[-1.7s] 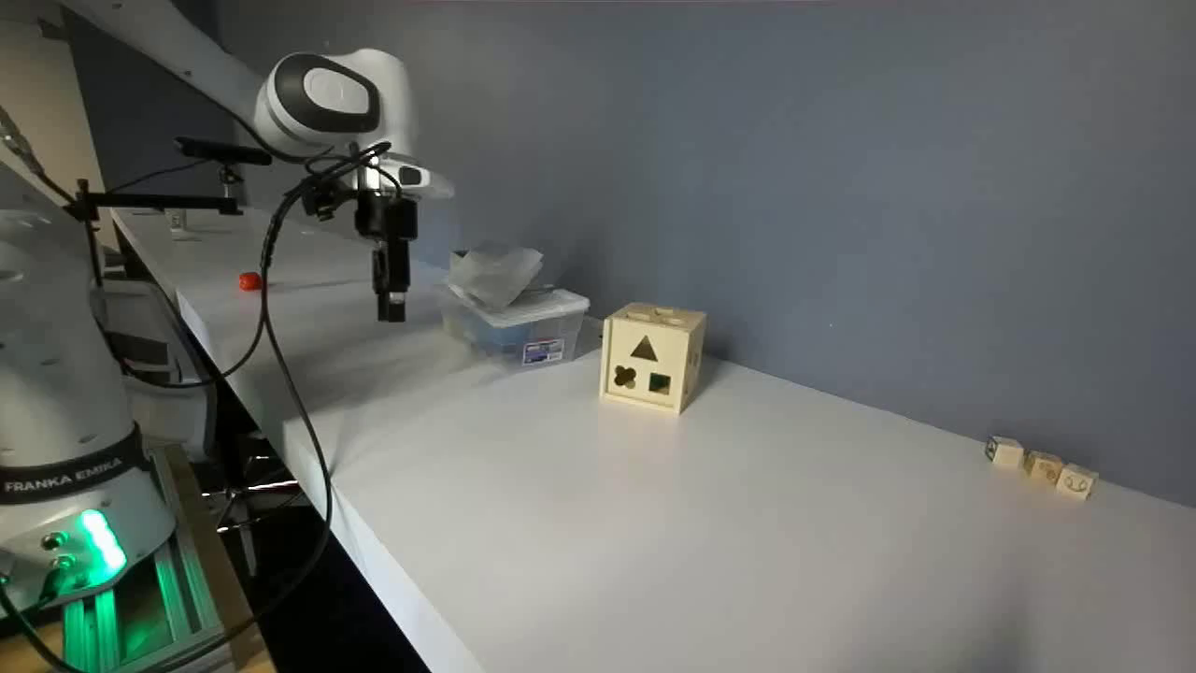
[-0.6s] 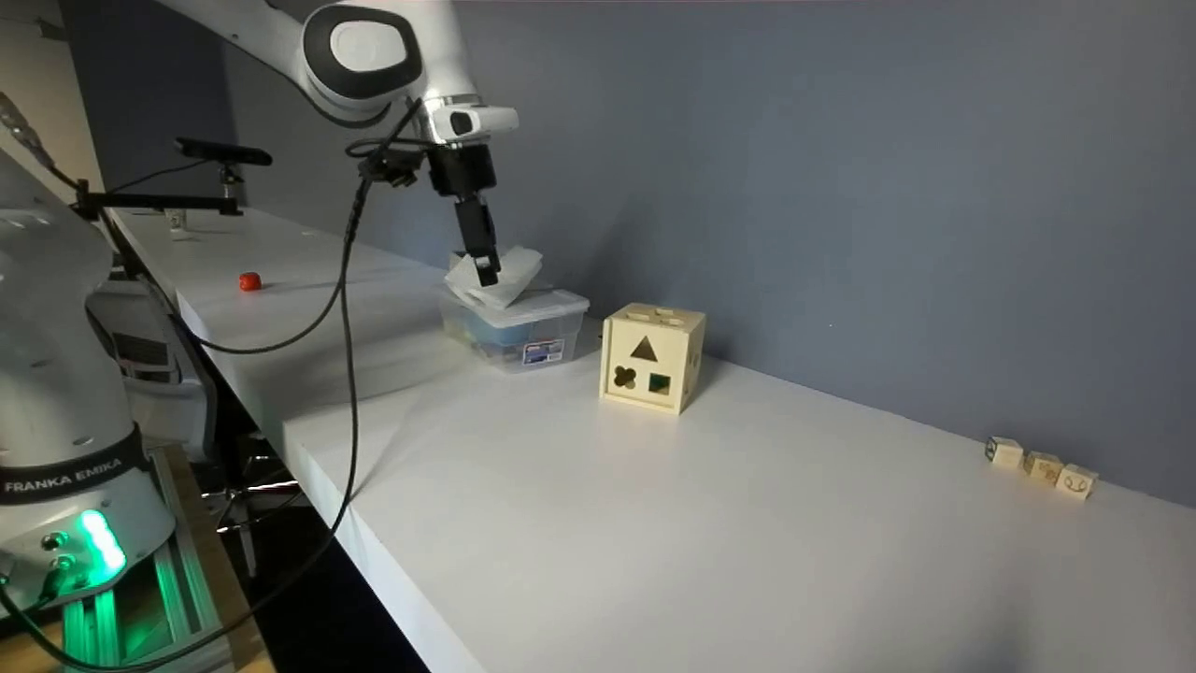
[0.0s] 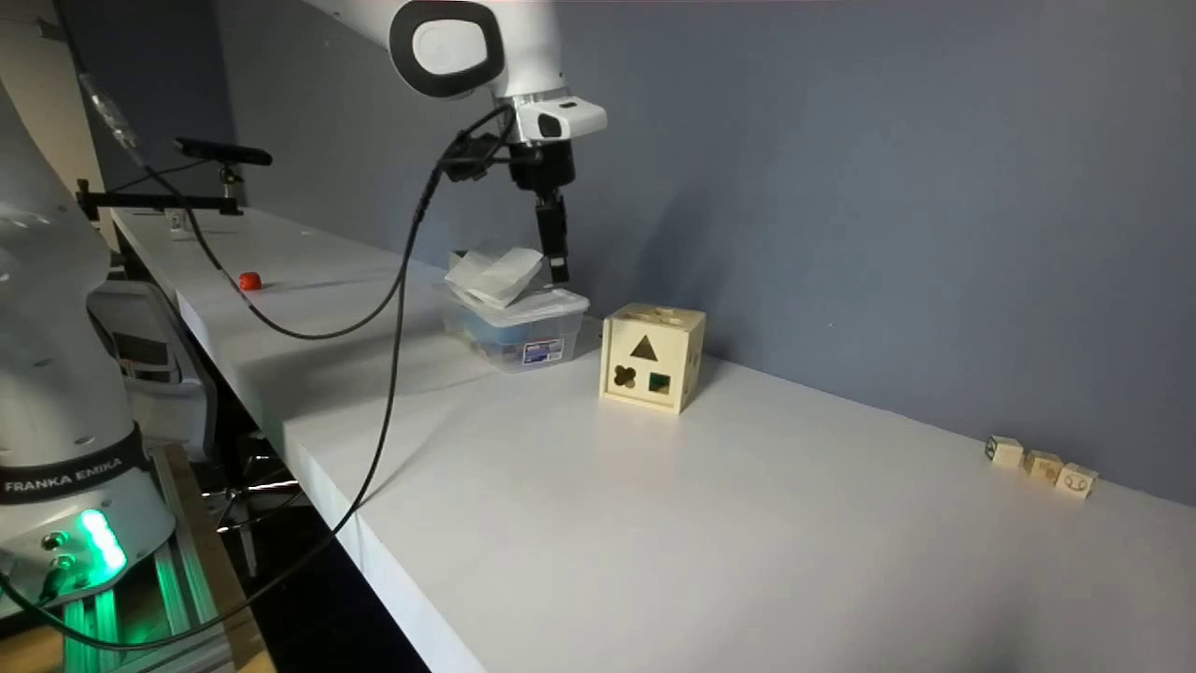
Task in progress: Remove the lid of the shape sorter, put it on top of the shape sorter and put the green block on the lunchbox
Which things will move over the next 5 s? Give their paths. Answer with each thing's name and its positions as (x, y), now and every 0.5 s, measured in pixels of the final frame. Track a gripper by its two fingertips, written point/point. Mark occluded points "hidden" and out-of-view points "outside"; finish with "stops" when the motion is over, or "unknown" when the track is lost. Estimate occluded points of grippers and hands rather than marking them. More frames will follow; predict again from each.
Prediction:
gripper: (560, 281)/(560, 259) (594, 287)/(591, 266) (598, 284)/(597, 260) (618, 295)/(623, 264) (635, 325)/(645, 291) (637, 336)/(650, 299) (639, 342)/(653, 303) (636, 349)/(651, 310) stops

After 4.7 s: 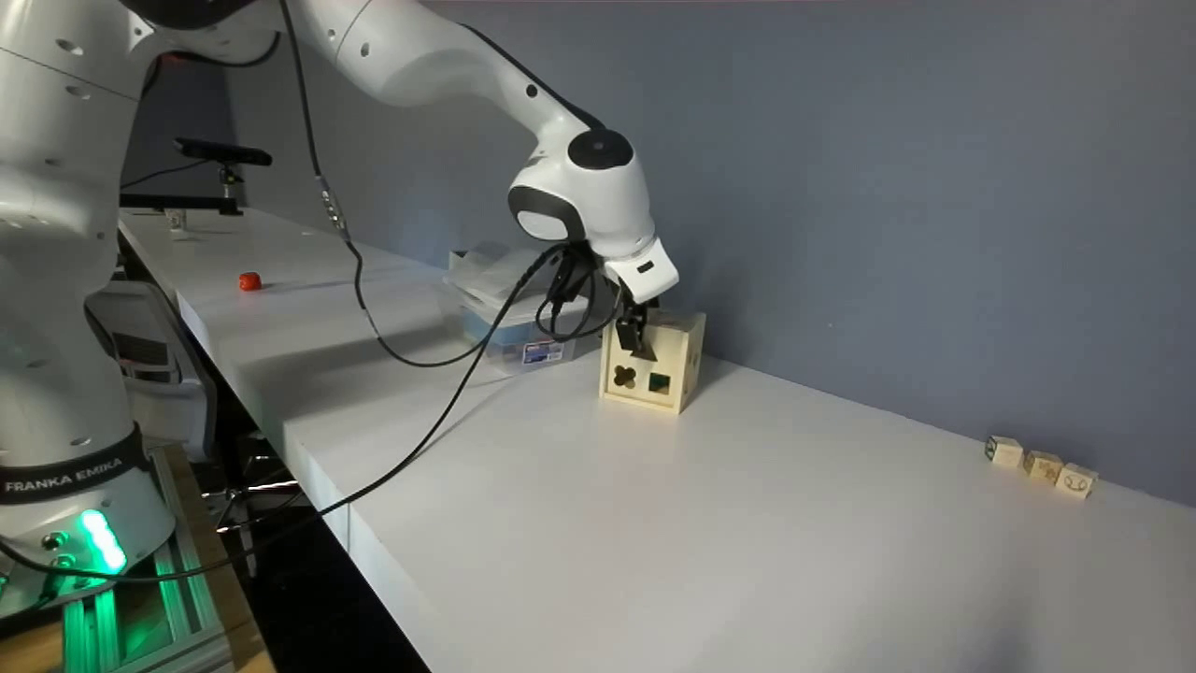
gripper: (638, 351)/(651, 310) (638, 354)/(650, 312) (645, 345)/(656, 303) (652, 327)/(661, 283) (655, 312)/(661, 286) (646, 292)/(647, 290) (646, 297)/(651, 284) (636, 336)/(655, 299) (631, 352)/(652, 310) stops

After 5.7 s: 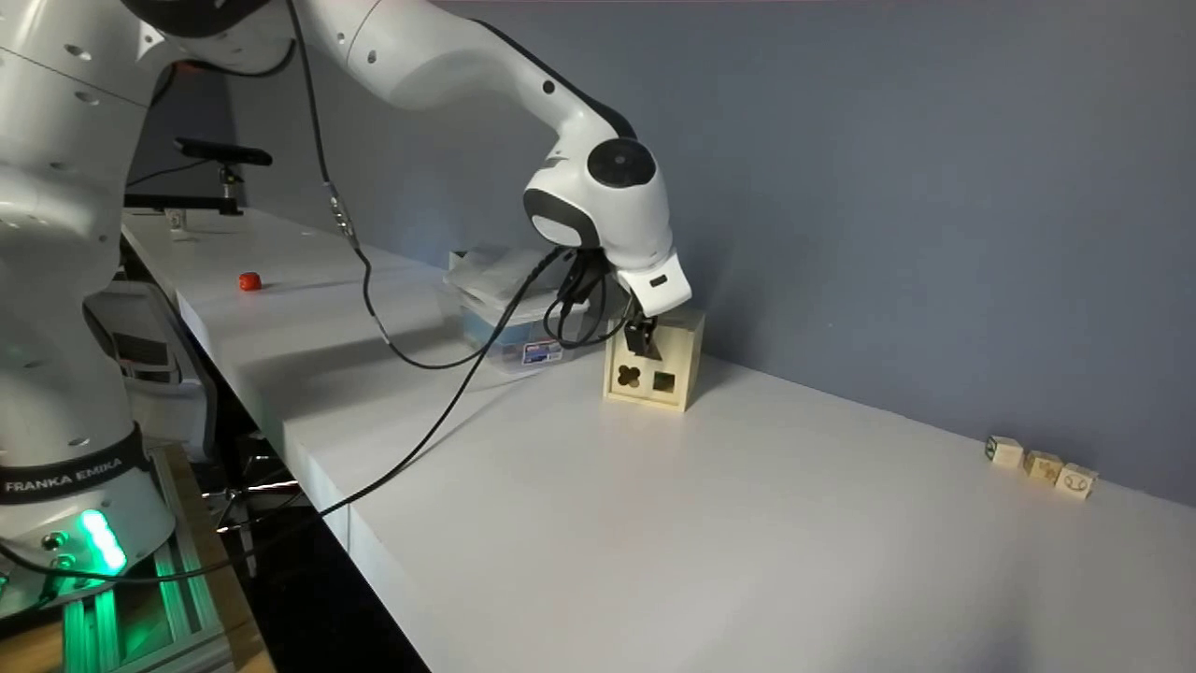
wooden shape sorter lid: (647, 363) (647, 363) (648, 363) (648, 363) (648, 363) (648, 363) (650, 359) (653, 351) (658, 335) (663, 320) (665, 298)
gripper: (645, 351)/(663, 308) (647, 342)/(663, 299) (649, 340)/(666, 297) (645, 354)/(664, 311) (645, 349)/(663, 307) (646, 357)/(665, 314) (650, 349)/(666, 307) (654, 344)/(669, 301) (660, 320)/(671, 276) (663, 301)/(671, 256) (664, 285)/(671, 239)

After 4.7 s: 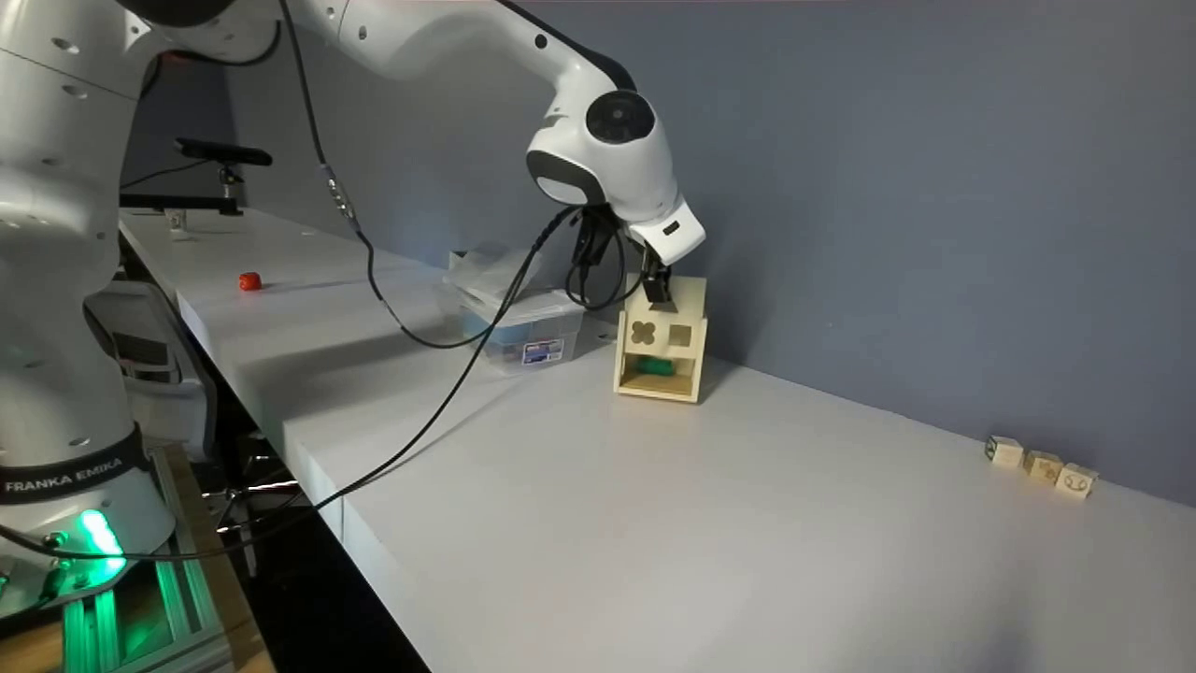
wooden shape sorter lid: (663, 316) (667, 282) (666, 257) (662, 257) (663, 262) (663, 281) (663, 294) (663, 308) (662, 310) (662, 310) hidden
green cylinder block: (654, 366) (656, 366) (654, 376) (654, 384) (654, 391) (659, 410) (659, 440) (658, 471) (657, 511) (659, 578) (686, 604)
gripper: (663, 299)/(671, 254) (665, 266)/(670, 219) (663, 239)/(665, 191) (660, 241)/(662, 193) (660, 247)/(663, 198) (662, 264)/(667, 214) (659, 270)/(665, 221) (672, 285)/(681, 239) (668, 406)/(689, 357) (651, 548)/(695, 497) (637, 523)/(705, 490)

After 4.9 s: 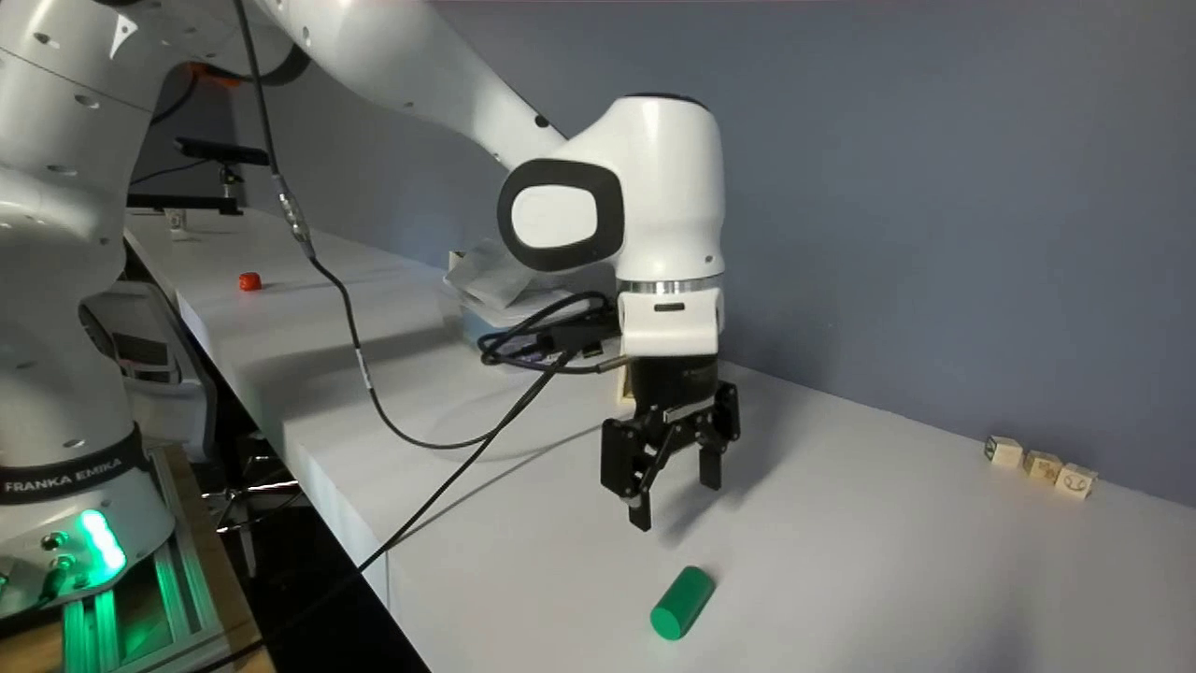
green cylinder block: (682, 602) (712, 619) (734, 616) (754, 608) (768, 515) (739, 347) (686, 293) (662, 289) (630, 293) (568, 296) (544, 299)
gripper: (644, 522)/(707, 486) (644, 545)/(733, 522) (674, 608)/(778, 603) (714, 636)/(776, 645) (764, 525)/(799, 521) (725, 342)/(748, 331) (666, 295)/(680, 284) (653, 297)/(663, 286) (624, 306)/(633, 296) (560, 301)/(564, 294) (544, 304)/(541, 297)

